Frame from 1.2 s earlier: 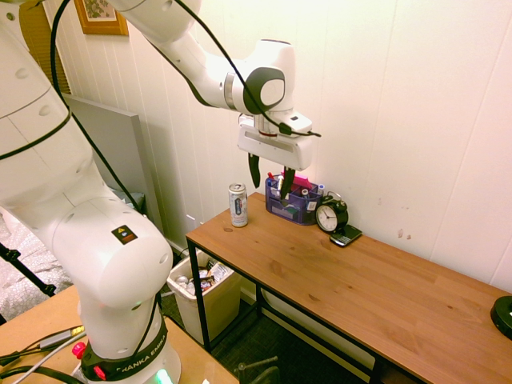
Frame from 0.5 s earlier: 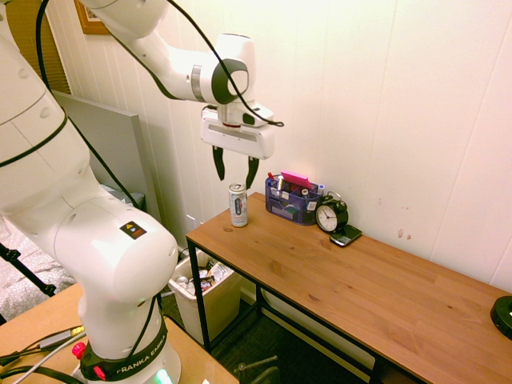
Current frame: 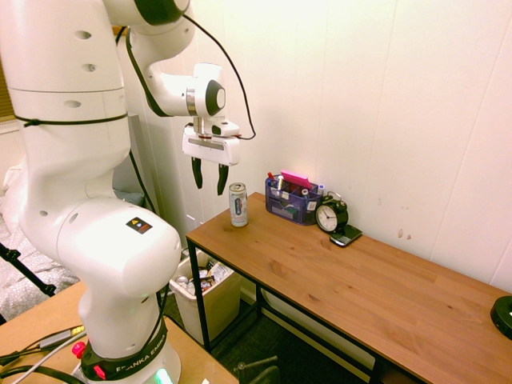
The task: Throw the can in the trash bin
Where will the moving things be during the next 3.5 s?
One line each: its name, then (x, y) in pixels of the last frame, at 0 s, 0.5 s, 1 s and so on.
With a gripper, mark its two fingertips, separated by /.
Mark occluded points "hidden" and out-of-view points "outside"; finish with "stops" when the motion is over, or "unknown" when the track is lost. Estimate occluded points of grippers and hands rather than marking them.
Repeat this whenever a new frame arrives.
silver drink can: (238, 205) (238, 205) (238, 205) (238, 205) (237, 201) (193, 176) (168, 177) (210, 255)
gripper: (220, 193)/(201, 187) (228, 197)/(212, 190) (242, 198)/(227, 192) (245, 199)/(230, 192) (243, 197)/(233, 193) (202, 161)/(192, 158) (171, 168)/(162, 166) (177, 163)/(166, 161)

